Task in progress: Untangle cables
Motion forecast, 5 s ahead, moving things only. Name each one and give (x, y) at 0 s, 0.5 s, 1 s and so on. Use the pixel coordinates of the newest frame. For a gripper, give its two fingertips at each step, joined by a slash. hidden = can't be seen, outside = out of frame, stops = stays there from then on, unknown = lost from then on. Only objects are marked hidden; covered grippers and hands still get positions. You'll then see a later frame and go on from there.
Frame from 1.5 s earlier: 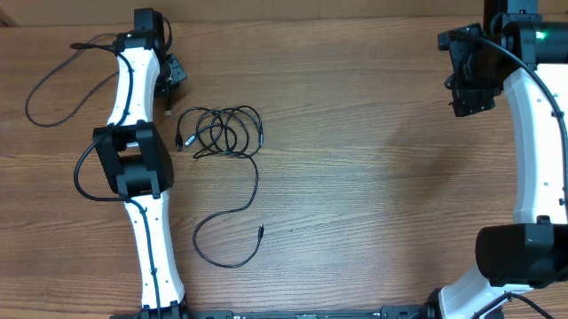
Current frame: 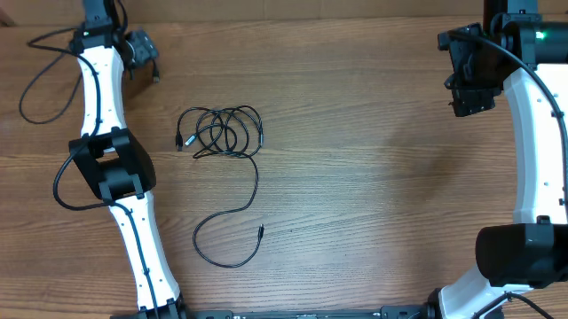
robot's left gripper: (118, 69)/(146, 50) (82, 105)/(101, 86) (68, 133)/(69, 133) (65, 131)/(65, 130) (60, 139)/(67, 131) (61, 126)/(61, 126) (55, 114)/(55, 114) (58, 117)/(58, 116) (75, 110)/(76, 110) (166, 102)/(185, 81) (215, 135)/(248, 118)

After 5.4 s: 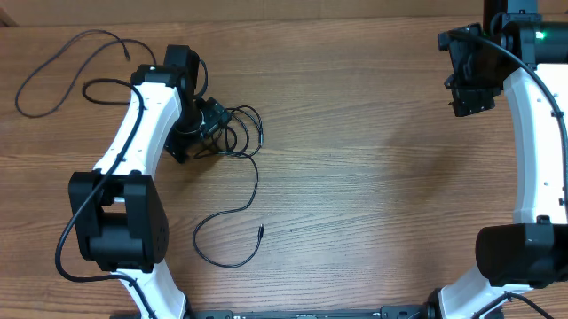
long black USB cable: (224, 177) (224, 177) (224, 177) (233, 130) (243, 83) (231, 65) (188, 91) (143, 141) (109, 177) (90, 195) (80, 203)
black cable with silver plugs: (227, 130) (227, 130) (227, 130) (241, 116) (255, 102) (262, 93) stops
robot's left gripper: (191, 156)/(221, 127) (224, 169)/(247, 135) (215, 168)/(231, 136) (227, 157)/(227, 157) (252, 63)/(252, 63) (228, 17)/(228, 17) (180, 35)/(180, 35) (114, 86)/(114, 86) (63, 128)/(63, 128) (32, 173)/(32, 171) (25, 195)/(18, 170)

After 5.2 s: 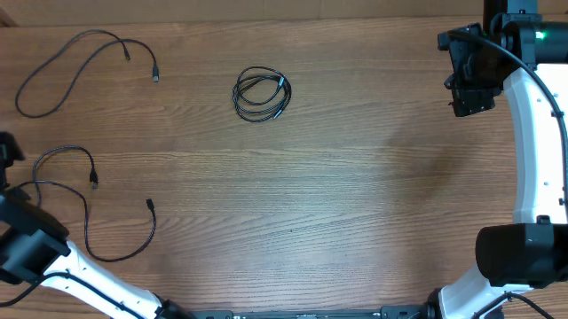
long black USB cable: (78, 203) (76, 195) (73, 188) (71, 180) (64, 176) (56, 172) (53, 171) stops
robot's left gripper: (31, 196)/(25, 158) (33, 198)/(33, 162) (32, 165)/(32, 165) (32, 144)/(32, 144) (9, 141)/(11, 134) (31, 171)/(45, 135) (47, 183)/(67, 147) (17, 172)/(41, 123) (64, 213)/(79, 168) (76, 251)/(79, 209) (68, 258)/(67, 221)

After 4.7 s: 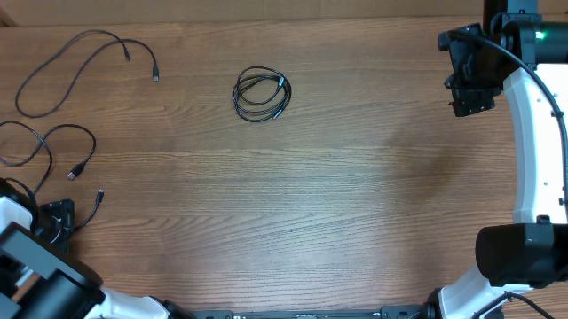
long black USB cable: (50, 169) (50, 168) (52, 161) (57, 153) (63, 147) (67, 142) stops
robot's left gripper: (73, 263)/(72, 222) (66, 239)/(66, 235) (102, 190)/(101, 190) (95, 154)/(95, 154) (122, 152)/(122, 152) (130, 159)/(124, 149) (118, 145)/(107, 125) (115, 115)/(130, 80) (218, 80)/(255, 78) (224, 98)/(260, 100) (230, 97)/(252, 98)

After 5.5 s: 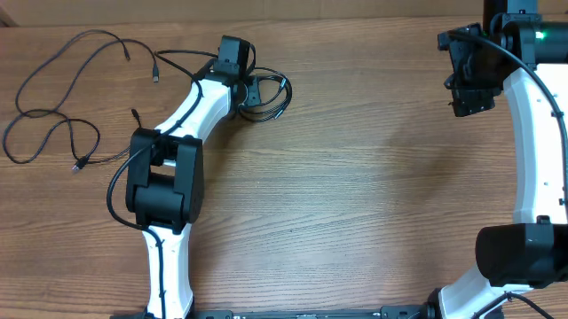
black cable with silver plugs: (263, 95) (254, 66) (217, 66) (140, 111) (85, 162) (63, 222) (67, 230) (74, 230) stops
robot's left gripper: (235, 96)/(250, 93) (237, 85)/(237, 85) (168, 58)/(168, 57) (79, 114)/(80, 113) (9, 195)/(9, 195) outside (23, 261)/(22, 260) (47, 257)/(46, 255) (54, 249)/(46, 213) (85, 205)/(104, 164) (122, 178)/(155, 153)

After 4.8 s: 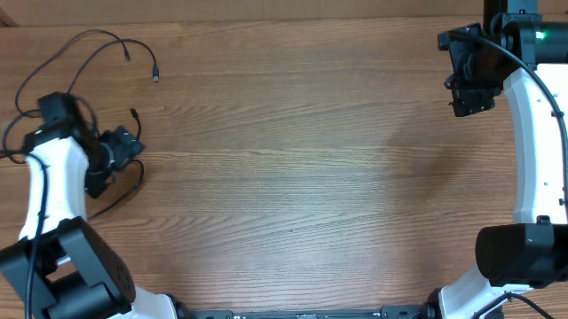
black cable with silver plugs: (78, 232) (78, 232) (78, 232) (79, 232) (79, 232) (79, 232) (80, 235) (78, 236) (67, 244) (52, 241) (34, 236)
robot's left gripper: (109, 182)/(138, 150) (129, 181)/(158, 162) (137, 183)/(154, 172) (138, 192)/(157, 180) (136, 192)/(158, 179) (136, 185)/(156, 173) (146, 192)/(158, 186) (146, 184)/(146, 184) (106, 207)/(106, 206) (75, 202)/(75, 201) (18, 180)/(18, 180)

